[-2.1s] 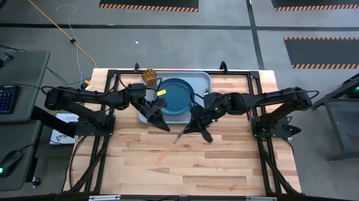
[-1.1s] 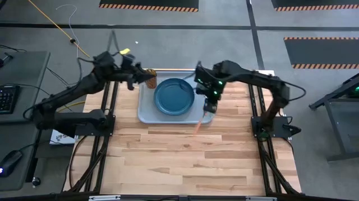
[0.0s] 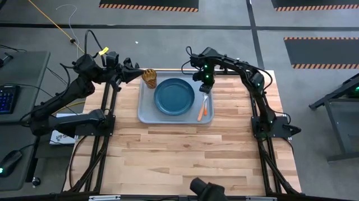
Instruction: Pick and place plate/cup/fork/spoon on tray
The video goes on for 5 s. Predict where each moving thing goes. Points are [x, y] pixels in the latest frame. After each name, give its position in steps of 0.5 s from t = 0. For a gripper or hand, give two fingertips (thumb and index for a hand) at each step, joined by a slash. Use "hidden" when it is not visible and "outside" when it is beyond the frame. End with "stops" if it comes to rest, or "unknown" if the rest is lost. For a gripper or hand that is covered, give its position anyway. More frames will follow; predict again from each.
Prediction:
fork with peach handle: [202, 108] [197, 105] [195, 102] [195, 102] [195, 103] hidden hidden [196, 103] stops
hand on the right: outside [225, 199]/[225, 194] [224, 199]/[222, 191] [222, 198]/[219, 188] [221, 198]/[218, 186] outside outside outside outside outside outside
robot's right gripper: [208, 93]/[208, 93] [201, 91]/[201, 91] [199, 87]/[200, 84] [200, 88]/[201, 85] [198, 91]/[200, 85] [191, 102]/[191, 101] [187, 115]/[187, 115] [190, 111]/[190, 111] [190, 114]/[190, 114] [199, 108]/[199, 108] [206, 98]/[206, 98]

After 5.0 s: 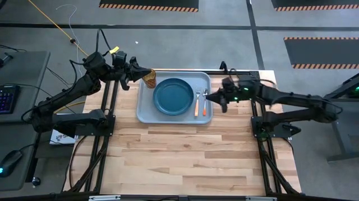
robot's left gripper: [151, 71]/[151, 71] [150, 77]/[150, 77] [147, 90]/[147, 90] [140, 95]/[140, 95] [137, 103]/[137, 103] [138, 108]/[138, 108] [141, 114]/[141, 114] stops
robot's right gripper: [206, 98]/[206, 98] [210, 92]/[210, 92] [210, 92]/[210, 92] [210, 93]/[210, 93] [210, 93]/[210, 93] [209, 93]/[209, 93] [209, 94]/[209, 94] [209, 96]/[209, 96] [222, 105]/[222, 105] [229, 104]/[229, 104] [228, 117]/[228, 117]

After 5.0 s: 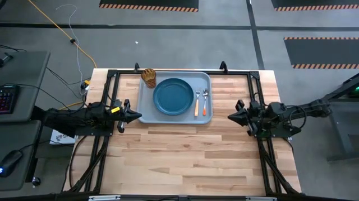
robot's right gripper: [228, 117]/[228, 117] [232, 115]/[232, 115] [232, 114]/[232, 114] [231, 116]/[231, 116] [231, 116]/[231, 116] [229, 118]/[229, 118] [231, 123]/[231, 123] [229, 122]/[229, 122] [226, 124]/[226, 124] stops

